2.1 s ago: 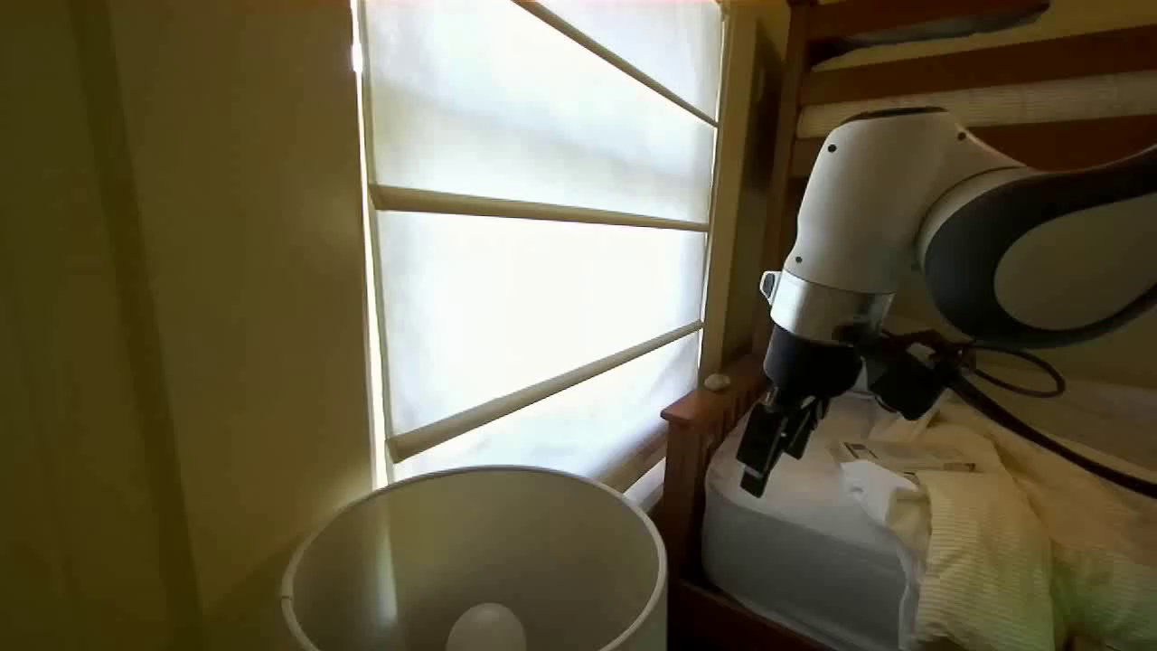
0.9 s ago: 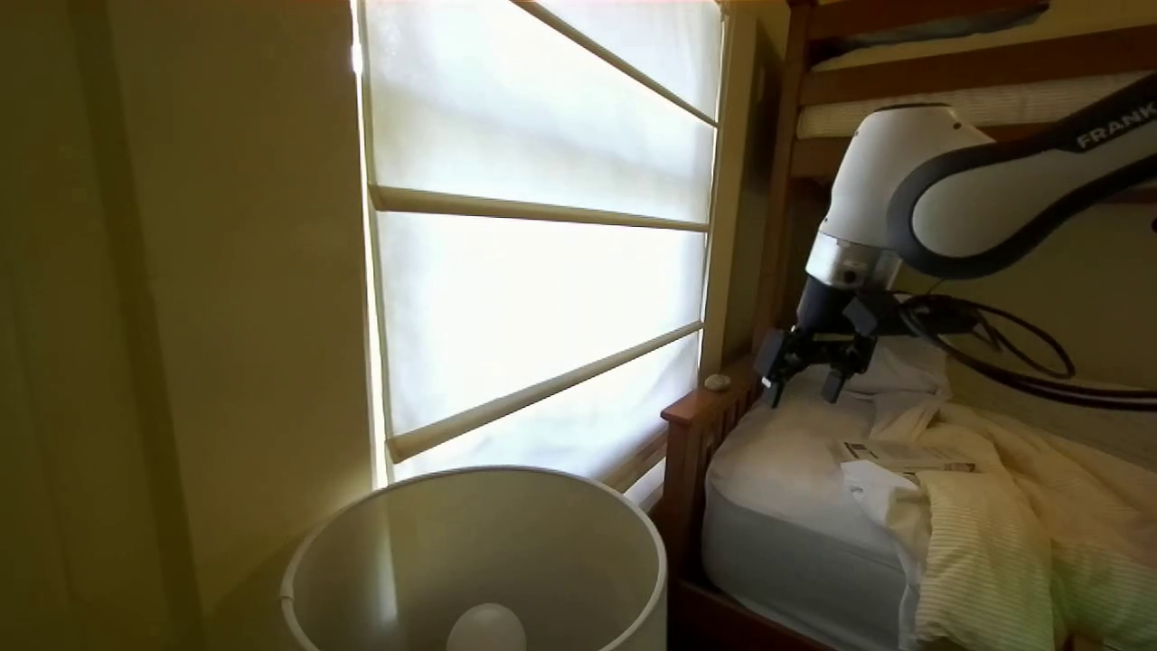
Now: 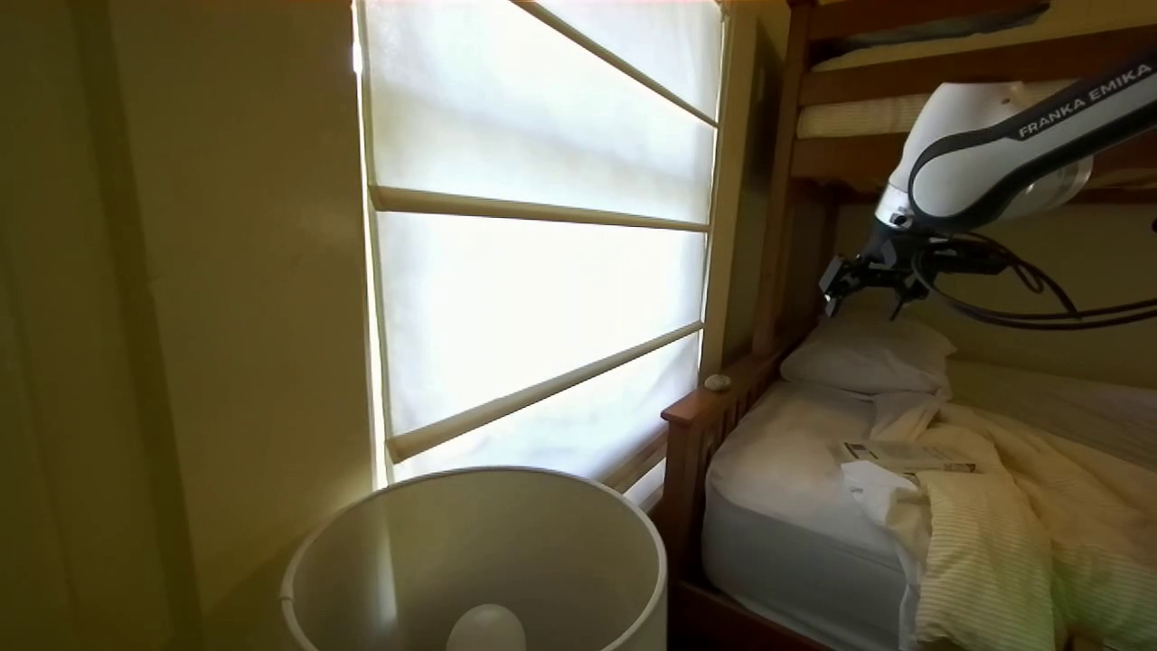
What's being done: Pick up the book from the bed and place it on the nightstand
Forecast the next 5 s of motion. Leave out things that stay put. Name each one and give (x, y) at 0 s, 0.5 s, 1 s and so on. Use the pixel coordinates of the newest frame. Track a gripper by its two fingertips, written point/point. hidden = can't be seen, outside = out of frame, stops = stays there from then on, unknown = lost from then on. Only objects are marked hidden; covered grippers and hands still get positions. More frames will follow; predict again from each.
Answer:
gripper: (886, 316)/(831, 313) (939, 349)/(883, 359) (964, 384)/(909, 404) (950, 385)/(900, 408) (922, 384)/(890, 420) (917, 382)/(890, 420) (877, 395)/(871, 437) (857, 408)/(857, 450) (883, 433)/(876, 475) (897, 440)/(881, 480) (917, 419)/(896, 459)

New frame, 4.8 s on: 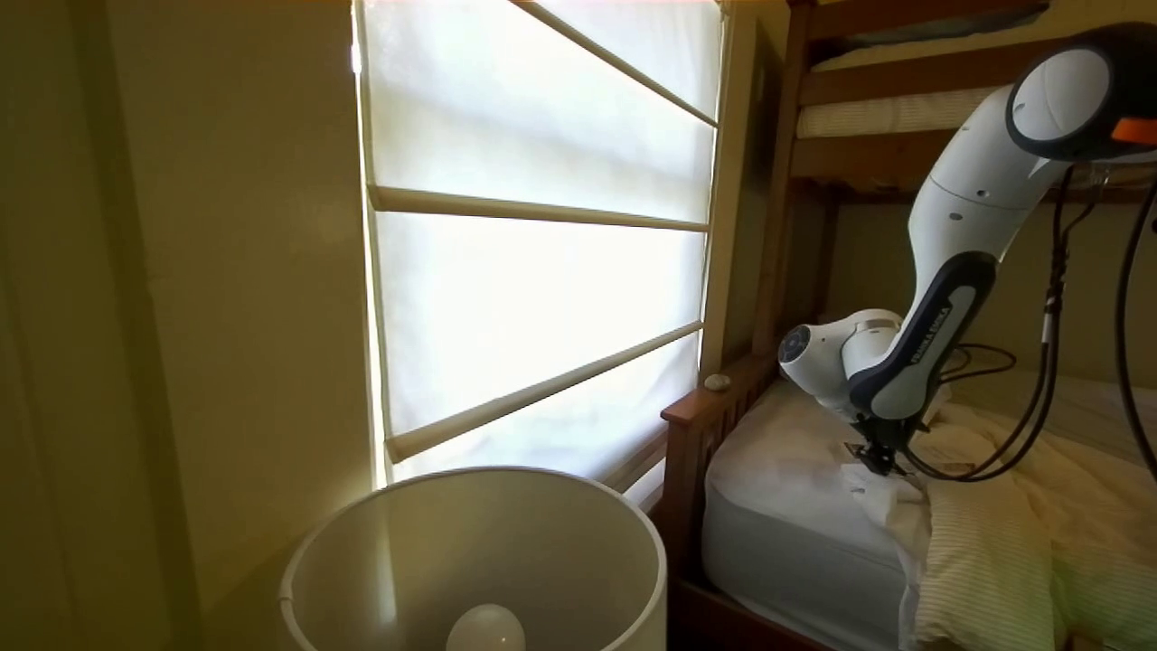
gripper: (921, 429)/(900, 469) (891, 413)/(872, 452) (870, 422)/(854, 462) (866, 426)/(852, 467) (852, 431)/(842, 471) (886, 433)/(878, 475) (915, 442)/(901, 484) (906, 440)/(892, 481) (885, 427)/(882, 469) (866, 425)/(866, 446) (862, 435)/(861, 447)

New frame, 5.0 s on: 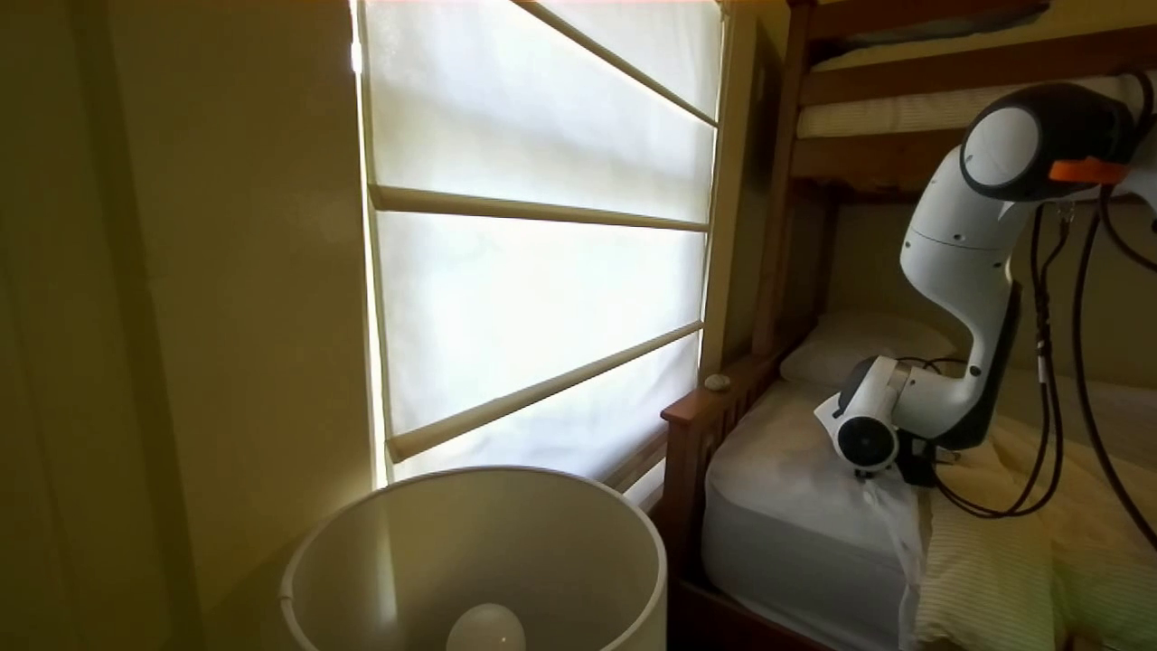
illustrated paperback book: (902, 452) (924, 442) (924, 432) (891, 424) (859, 416) (851, 427) (844, 438) (844, 449) stops
white bed sheet: (897, 510) (899, 500) (897, 492) (888, 487) (879, 483) (877, 489) (875, 495) stops
gripper: (862, 435)/(861, 447) (872, 442)/(870, 454) (917, 407)/(913, 418) (895, 407)/(891, 417) (827, 405)/(825, 416) (817, 417)/(817, 427) (814, 432)/(814, 442) (784, 443)/(787, 470) (802, 426)/(803, 465) (843, 415)/(843, 455) (859, 420)/(857, 462)

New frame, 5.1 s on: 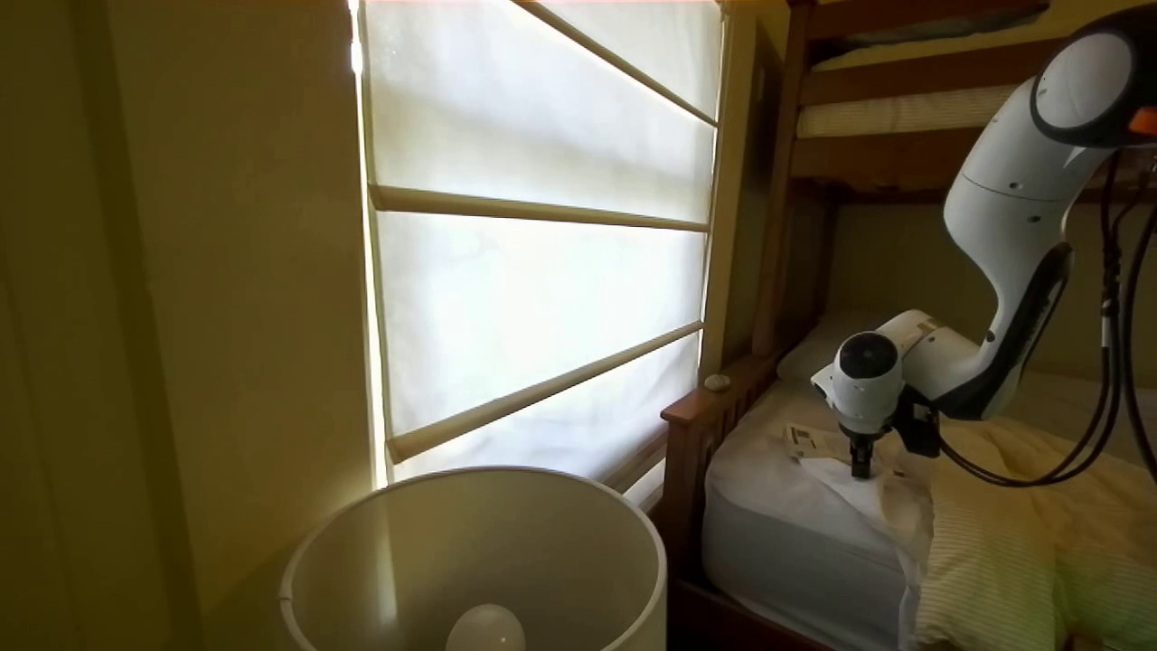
gripper: (860, 426)/(858, 468) (858, 435)/(854, 476) (850, 429)/(840, 468) (853, 424)/(837, 461) (864, 424)/(844, 459) (864, 419)/(842, 453) (862, 410)/(838, 443) (858, 402)/(835, 435) (862, 411)/(843, 446) (887, 414)/(870, 451) (891, 410)/(874, 446)

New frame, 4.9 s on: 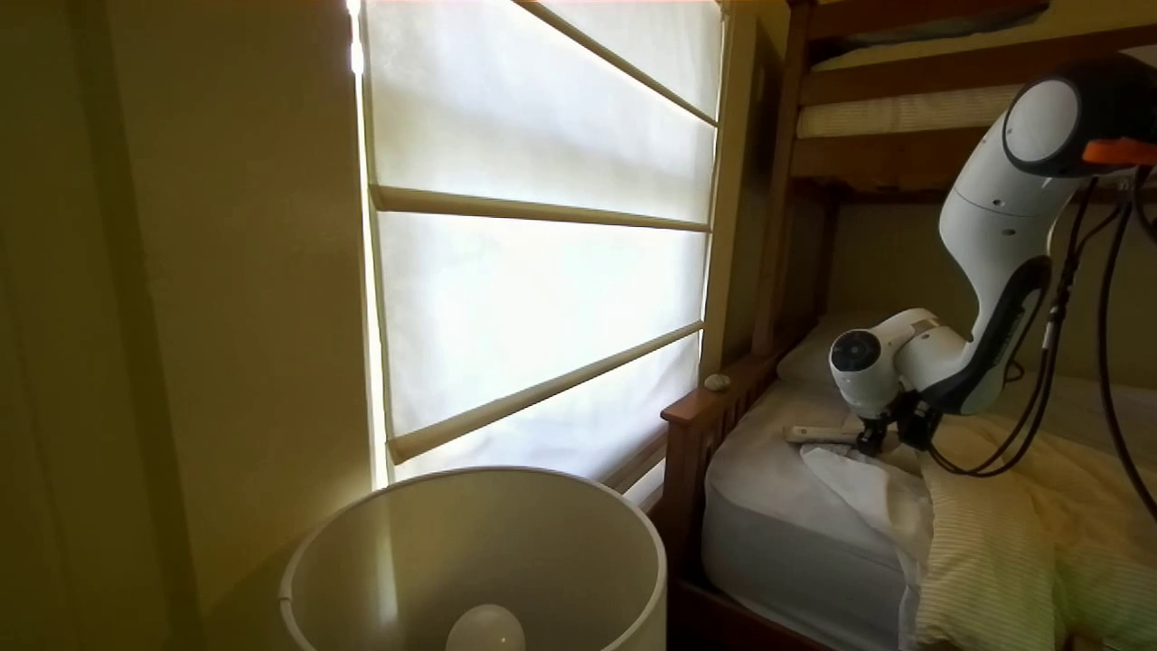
illustrated paperback book: (848, 438) (846, 432) (848, 429) (867, 420) (886, 412) (891, 405) (870, 398) (848, 391) (829, 384) (812, 377) (780, 410)
gripper: (893, 411)/(876, 447) (872, 408)/(858, 439) (862, 421)/(857, 433) (863, 430)/(860, 439) (897, 412)/(892, 422) (935, 399)/(928, 409) (935, 391)/(929, 400) (905, 385)/(898, 393) (843, 388)/(840, 396) (832, 359)/(833, 367) (812, 389)/(815, 396)

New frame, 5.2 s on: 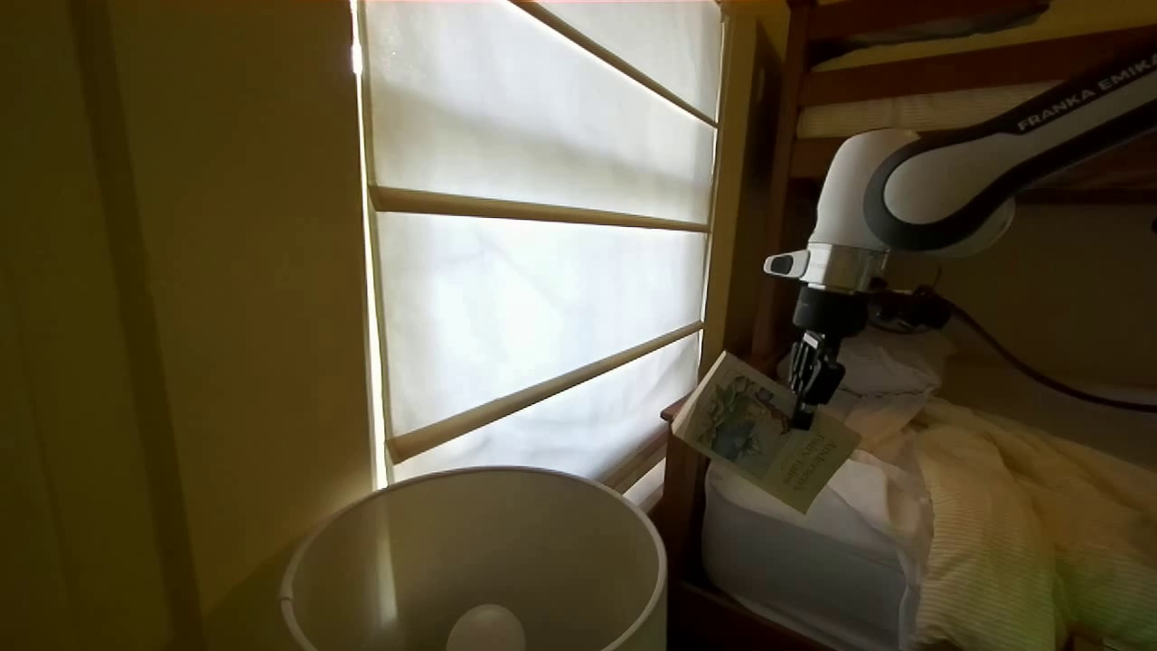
illustrated paperback book: (765, 432) (763, 526) (753, 563) (741, 585) (728, 608) (718, 629) (709, 649) hidden hidden hidden hidden
gripper: (796, 418)/(800, 424) (791, 511)/(795, 516) (793, 517)/(797, 521) (798, 536)/(798, 539) (766, 585)/(762, 587) (739, 638)/(733, 641) outside outside outside outside outside

